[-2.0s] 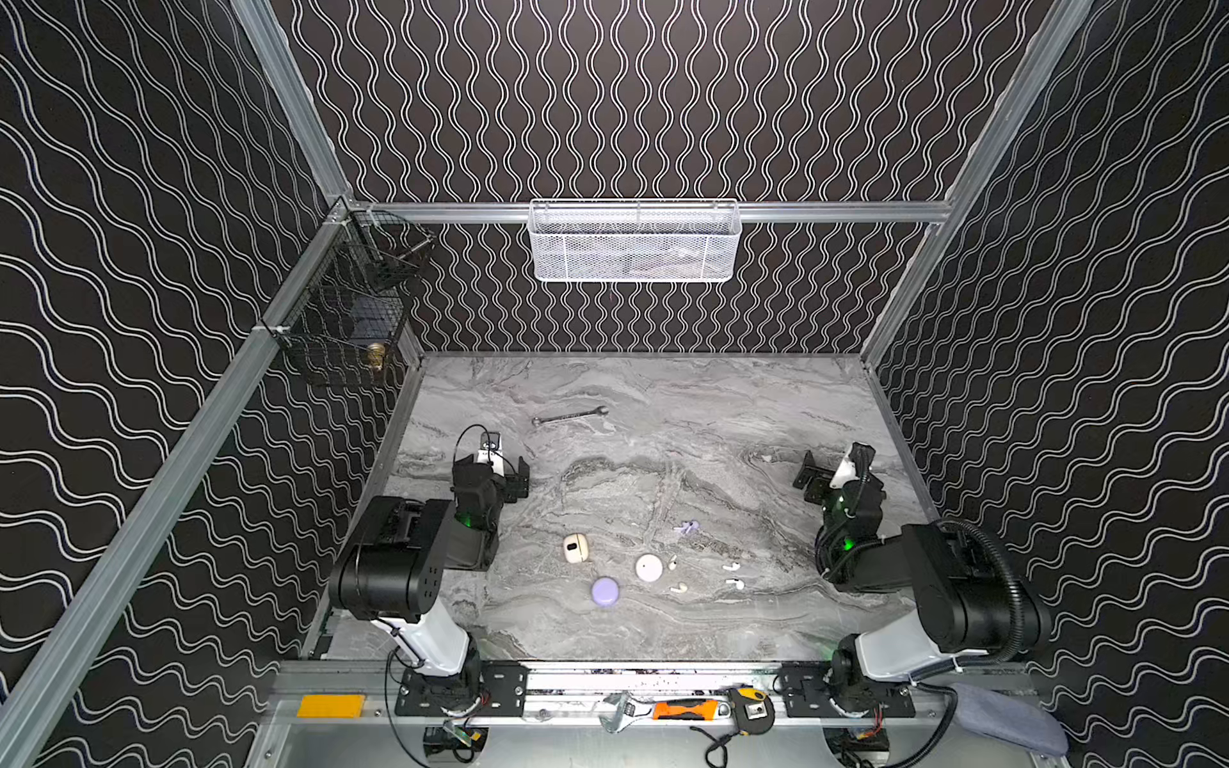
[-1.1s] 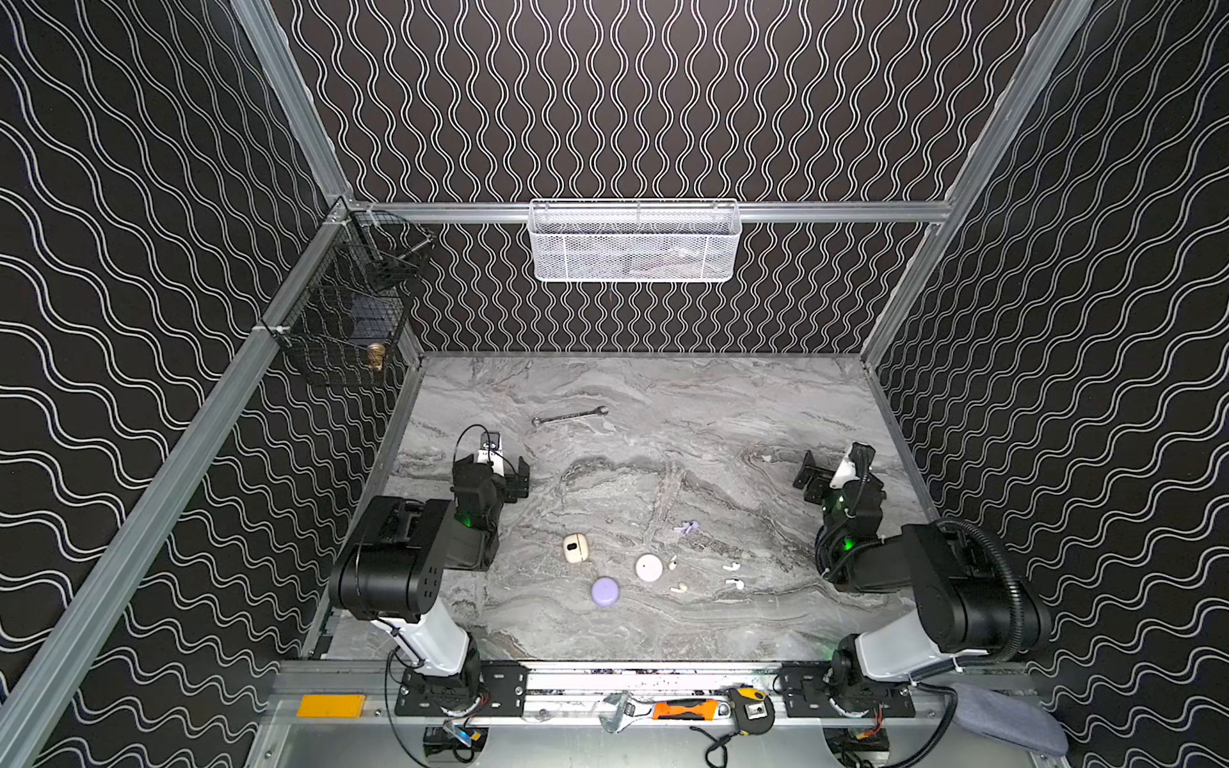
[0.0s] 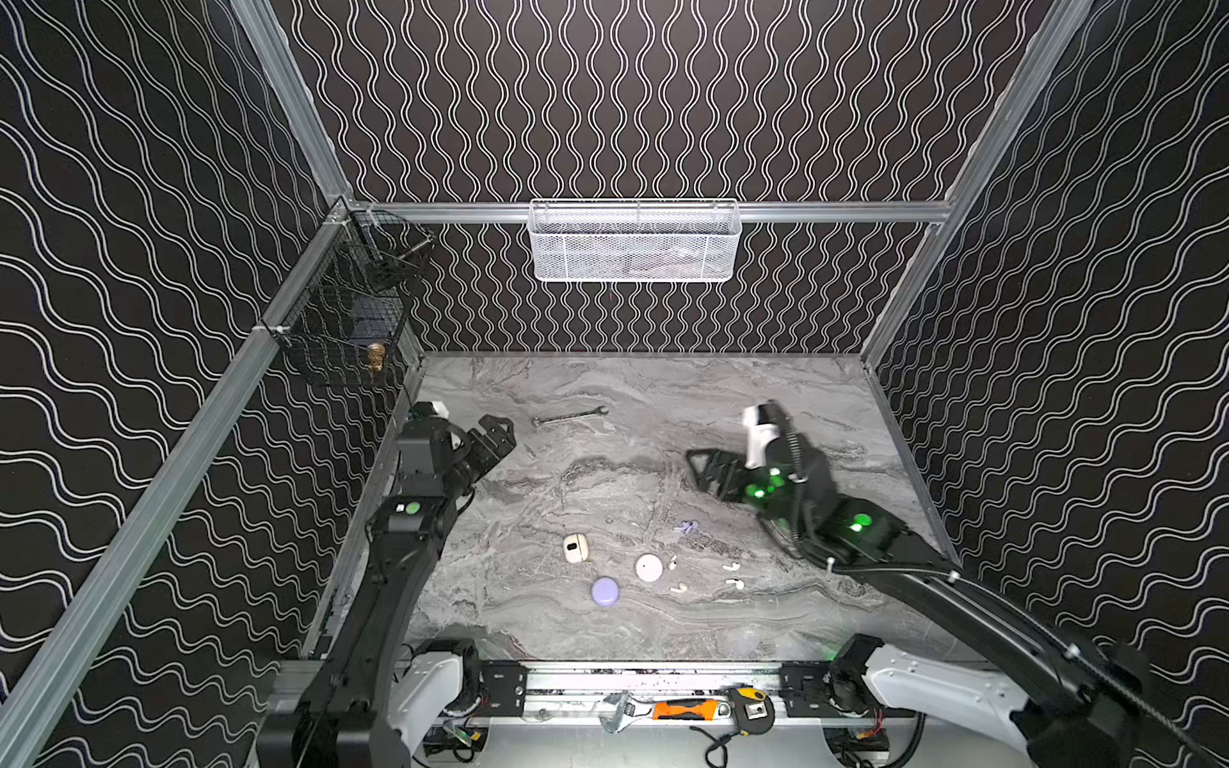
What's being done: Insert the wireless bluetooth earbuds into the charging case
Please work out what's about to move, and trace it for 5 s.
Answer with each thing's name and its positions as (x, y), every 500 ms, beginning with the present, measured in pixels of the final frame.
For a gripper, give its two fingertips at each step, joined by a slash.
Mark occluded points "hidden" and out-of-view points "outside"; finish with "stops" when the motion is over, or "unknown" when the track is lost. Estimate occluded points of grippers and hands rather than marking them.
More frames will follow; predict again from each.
cream earbud charging case: (576, 549) (576, 549) hidden hidden hidden hidden hidden (597, 503) (646, 493) (628, 486) (632, 492)
robot's left gripper: (476, 452)/(508, 422) (469, 494)/(500, 463) (464, 497)/(492, 463) (460, 497)/(488, 462) (461, 498)/(489, 463) (461, 497)/(489, 463) (462, 497)/(491, 463) (475, 449)/(506, 422) (500, 444)/(530, 440) (510, 466)/(535, 466) (603, 487)/(627, 499)
robot's right gripper: (689, 453)/(728, 457) (583, 546)/(622, 535) (562, 558)/(598, 543) (566, 557)/(593, 545) (575, 553)/(602, 540) (574, 552)/(599, 539) (574, 549)/(594, 538) (586, 519)/(605, 507) (641, 505)/(657, 484) (621, 497)/(635, 472) (623, 507)/(636, 483)

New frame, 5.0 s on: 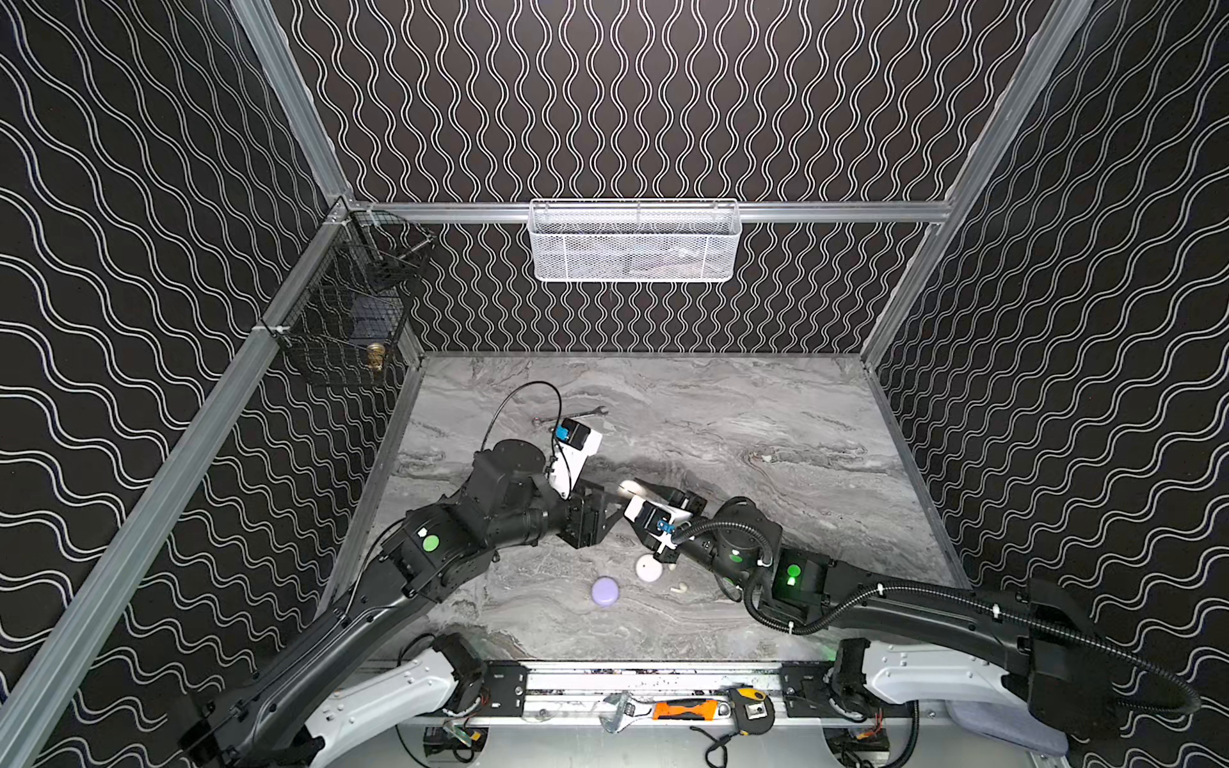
cream earbud charging case: (632, 492) (630, 493) (630, 492) (630, 489) (632, 488) (627, 492) (616, 502) (620, 526) (630, 540) (635, 539) (638, 534)
robot's left gripper: (602, 490)/(627, 502) (611, 487)/(630, 499) (619, 493)/(635, 503) (621, 492)/(635, 501) (626, 490)/(641, 501) (632, 494)/(635, 497) (613, 486)/(620, 494) (624, 529)/(629, 540) (629, 534)/(633, 546) (634, 538)/(638, 550) (638, 537)/(642, 550)
robot's right gripper: (622, 506)/(635, 482) (623, 514)/(635, 488) (620, 511)/(632, 485) (620, 503)/(634, 478) (621, 504)/(635, 479) (619, 508)/(639, 474) (660, 511)/(699, 459) (653, 520)/(680, 464) (652, 545)/(670, 482) (646, 546)/(659, 485) (641, 526)/(658, 472)

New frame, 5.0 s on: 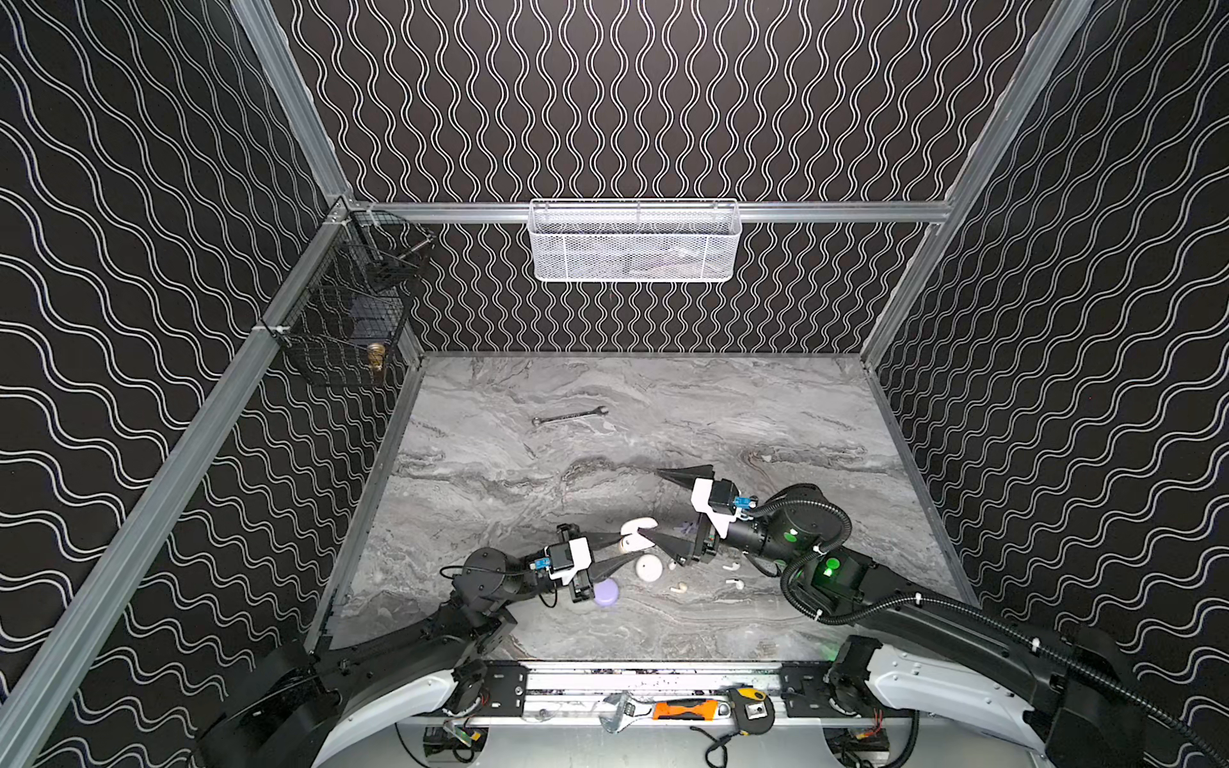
cream earbud charging case: (638, 534) (634, 530) (620, 503) (626, 505) (634, 511) (641, 515) (644, 519) (645, 522) (647, 516) (636, 505) (628, 503)
robot's left gripper: (638, 537)/(642, 550) (632, 530)/(636, 542) (620, 506)/(625, 514) (624, 507)/(629, 515) (634, 513)/(638, 523) (643, 519)/(646, 530) (650, 524)/(651, 535) (651, 529)/(653, 541) (649, 520)/(651, 531) (635, 508)/(639, 517) (628, 505)/(632, 515)
robot's right gripper: (641, 526)/(658, 471) (640, 502)/(668, 448) (691, 434)/(730, 421) (652, 518)/(680, 499) (638, 513)/(662, 495) (635, 513)/(655, 496) (638, 515)/(647, 505) (641, 515)/(646, 509) (645, 515)/(662, 493) (686, 498)/(709, 496) (696, 528)/(712, 529)

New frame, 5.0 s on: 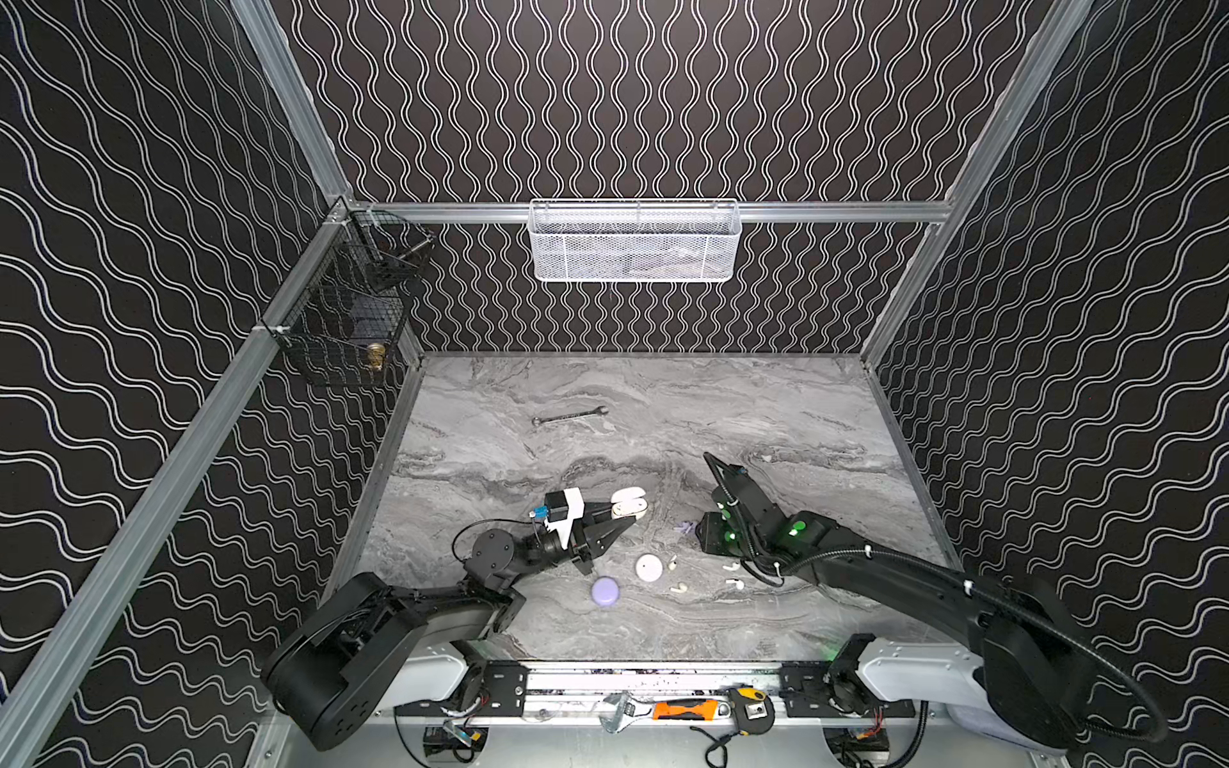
cream earbud charging case: (628, 503) (628, 503) (623, 501) (610, 492) stops
robot's left gripper: (628, 505)/(632, 515) (629, 507)/(633, 516) (622, 504)/(627, 513) (608, 493)/(614, 501) stops
robot's right gripper: (696, 528)/(712, 529) (691, 524)/(706, 524) (671, 535)/(691, 531) (661, 564)/(680, 557) (668, 566)/(686, 560) (682, 564)/(699, 559) (692, 558)/(706, 556) (686, 573)/(687, 573) (684, 563)/(685, 563) (690, 552)/(691, 552) (685, 543)/(686, 543)

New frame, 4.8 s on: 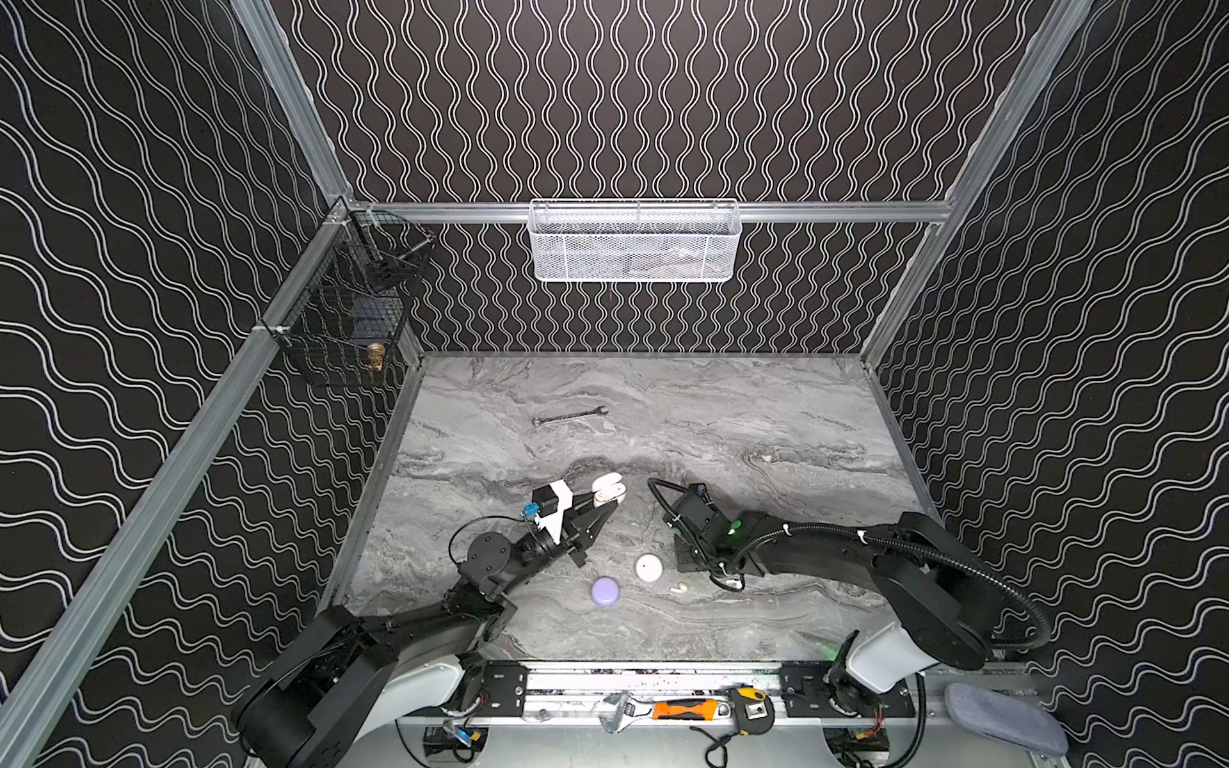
cream wireless earbud: hidden (672, 563) (672, 563) (672, 563) hidden hidden hidden hidden (628, 480) (625, 490) (622, 505)
robot's left gripper: (608, 492)/(614, 500) (609, 494)/(615, 502) (610, 494)/(615, 502) (608, 493)/(614, 500) (606, 492)/(612, 499) (603, 491)/(610, 499) (602, 493)/(608, 500) (602, 494)/(608, 501) (605, 483)/(610, 490) (603, 496)/(607, 505) (614, 514)/(617, 526)
robot's right gripper: (690, 549)/(691, 549) (678, 536)/(678, 536) (674, 530)/(687, 528) (661, 536)/(681, 533) (664, 539)/(678, 536) (668, 537)/(675, 535) (669, 535)/(674, 534) (658, 479)/(664, 479) (640, 462)/(644, 458) (629, 499)/(631, 492) (626, 506)/(628, 499)

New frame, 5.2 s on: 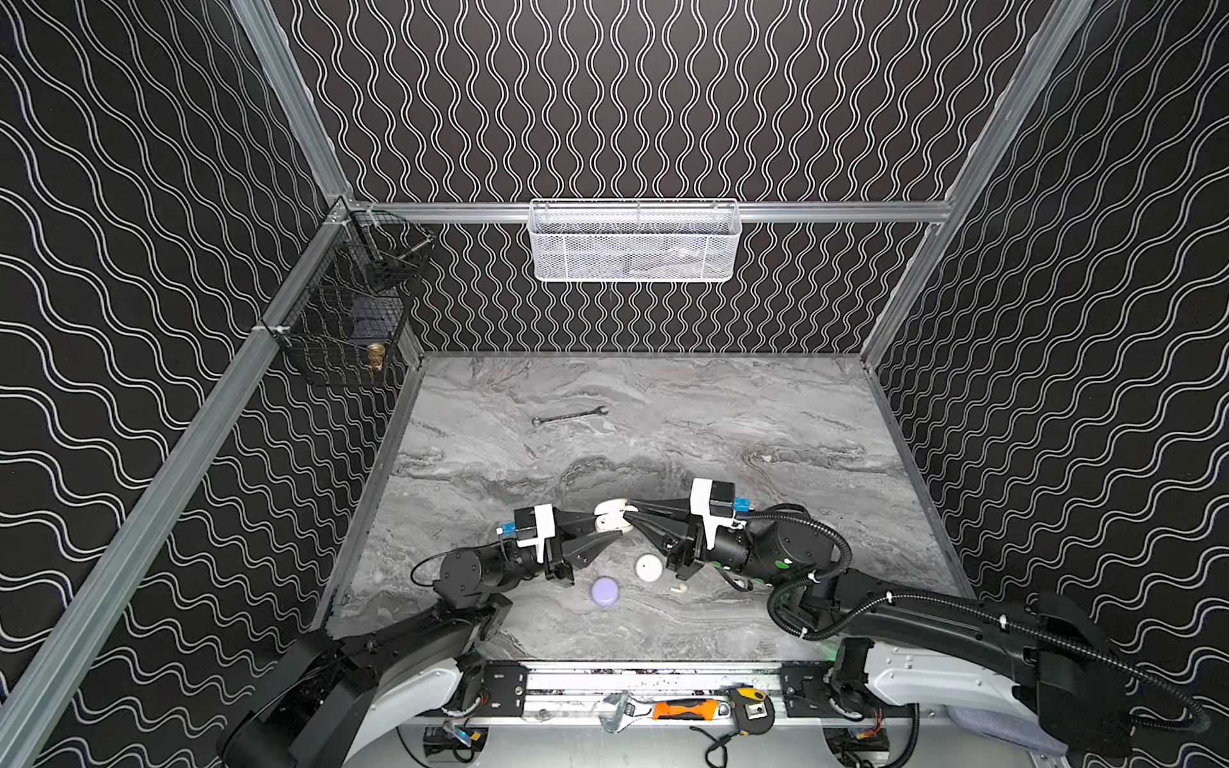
robot's right gripper: (628, 512)/(630, 505) (629, 514)/(631, 507) (629, 514)/(631, 507) (618, 523)/(620, 515) (604, 514)/(607, 507) (603, 505)/(606, 498) (602, 506)/(605, 499) (598, 499)/(602, 494) (608, 507)/(612, 501) stops

